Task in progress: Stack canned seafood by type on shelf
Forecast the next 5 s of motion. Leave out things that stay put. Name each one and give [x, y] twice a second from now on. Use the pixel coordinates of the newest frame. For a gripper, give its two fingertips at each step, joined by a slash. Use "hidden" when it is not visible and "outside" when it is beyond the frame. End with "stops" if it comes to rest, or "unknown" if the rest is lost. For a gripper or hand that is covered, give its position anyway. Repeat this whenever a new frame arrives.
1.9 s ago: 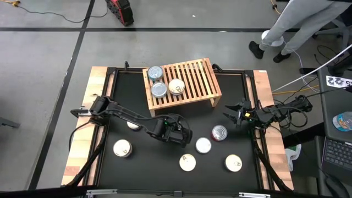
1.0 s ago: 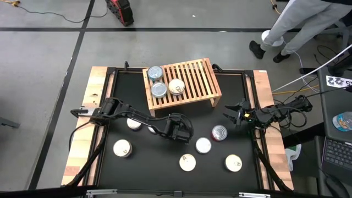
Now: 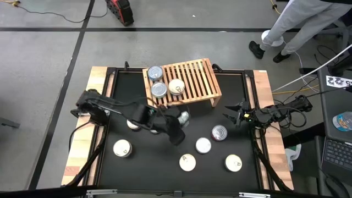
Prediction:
green-labelled can: [182, 119] [161, 88] [161, 85] [159, 86] stops
left gripper: [187, 113]/[181, 127] [164, 81]/[162, 97] [163, 80]/[162, 95] [162, 81]/[161, 96] [162, 81]/[161, 96] [162, 81]/[161, 96] [163, 80]/[161, 98] [163, 84]/[160, 103] [168, 90]/[164, 109] [171, 94]/[167, 113] [171, 94]/[167, 113]
right gripper: [224, 106]/[223, 114] [224, 106]/[223, 114] [224, 106]/[223, 114] [224, 106]/[223, 114] [224, 106]/[223, 114] [224, 106]/[223, 114] [224, 106]/[223, 114] [224, 106]/[223, 113] [224, 107]/[224, 117] [220, 114]/[223, 126] [213, 125]/[221, 140]

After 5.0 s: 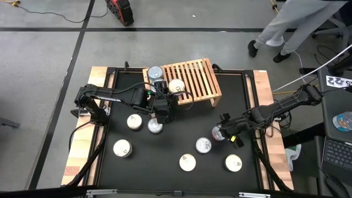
red-labelled can: [219, 133] [219, 133] [218, 131] [217, 130] [216, 132] [213, 133] [210, 131] [207, 124] [202, 107] [201, 87] [196, 72]
left gripper: [171, 94]/[167, 113] [171, 94]/[167, 113] [171, 94]/[167, 113] [171, 94]/[167, 113] [171, 94]/[167, 113] [171, 93]/[167, 112] [169, 92]/[165, 111] [164, 90]/[161, 109] [162, 88]/[159, 108] stops
right gripper: [213, 125]/[221, 140] [212, 128]/[222, 142] [211, 127]/[221, 140] [211, 127]/[220, 138] [209, 128]/[219, 139] [207, 129]/[216, 140] [205, 126]/[212, 139] [202, 118]/[208, 131] [199, 101]/[203, 115] [199, 81]/[200, 95] [197, 66]/[194, 80]

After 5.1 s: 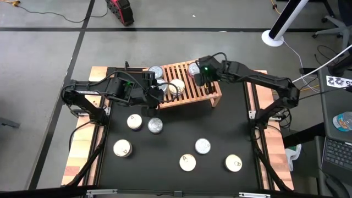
left gripper: [161, 88]/[158, 108] [161, 88]/[158, 108] [161, 88]/[158, 108] [161, 88]/[158, 108] [161, 88]/[158, 108] [162, 100]/[157, 119] [161, 119]/[153, 137] stops
right gripper: [197, 63]/[193, 78] [196, 61]/[190, 74] [195, 61]/[189, 74] [195, 59]/[189, 76] [195, 64]/[190, 83] [192, 87]/[192, 106] [191, 106]/[195, 124] [191, 113]/[197, 131] stops

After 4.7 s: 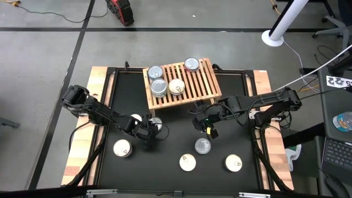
blue-labelled can: [155, 126] [158, 127] [161, 127] [163, 128] [170, 128] [174, 122] [177, 108] [174, 87] [164, 73] [156, 71] hidden
left gripper: [158, 121]/[150, 138] [161, 121]/[153, 137] [164, 121]/[156, 137] [167, 122]/[159, 136] [172, 121]/[167, 136] [176, 115]/[171, 130] [178, 101]/[175, 116] [173, 80]/[173, 95] [163, 66]/[166, 81] [153, 64]/[159, 78] [152, 64]/[158, 78]
right gripper: [191, 113]/[197, 131] [191, 113]/[197, 131] [191, 113]/[197, 131] [191, 113]/[197, 131] [195, 111]/[201, 129] [204, 106]/[209, 124] [206, 103]/[212, 122] stops

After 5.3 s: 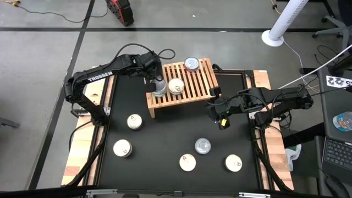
left gripper: [152, 64]/[158, 78] [152, 64]/[158, 78] [153, 62]/[159, 81] [157, 65]/[161, 84] [160, 68]/[163, 87] [164, 90]/[161, 109] [168, 108]/[159, 127] [167, 116]/[158, 134] [167, 117]/[158, 135] stops
right gripper: [206, 103]/[212, 122] [206, 103]/[212, 122] [206, 104]/[212, 122] [205, 108]/[210, 125] [203, 112]/[207, 128] [198, 124]/[207, 140] [195, 143]/[207, 157] [194, 144]/[207, 157] [194, 143]/[207, 156] [195, 143]/[206, 155] [195, 142]/[206, 153]

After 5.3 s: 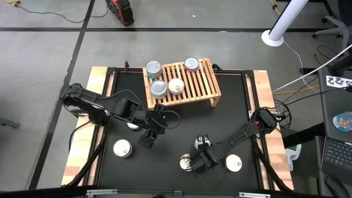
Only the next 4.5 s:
silver-topped can: [202, 144] [200, 143] [201, 142] [202, 140] [201, 135] [197, 124] [200, 101] [201, 83] hidden hidden
left gripper: [164, 118]/[153, 136] [158, 115]/[148, 133] [156, 115]/[146, 132] [156, 114]/[145, 132] [156, 114]/[145, 132] [156, 114]/[145, 132] [156, 114]/[145, 132] [156, 114]/[145, 132] [157, 113]/[146, 131] [160, 109]/[150, 127]
right gripper: [195, 141]/[206, 152] [194, 140]/[205, 151] [195, 139]/[206, 149] [195, 137]/[206, 147] [194, 132]/[205, 142] [191, 120]/[201, 131] [195, 96]/[199, 109] [199, 74]/[198, 88] [202, 59]/[197, 72] [204, 54]/[197, 68]

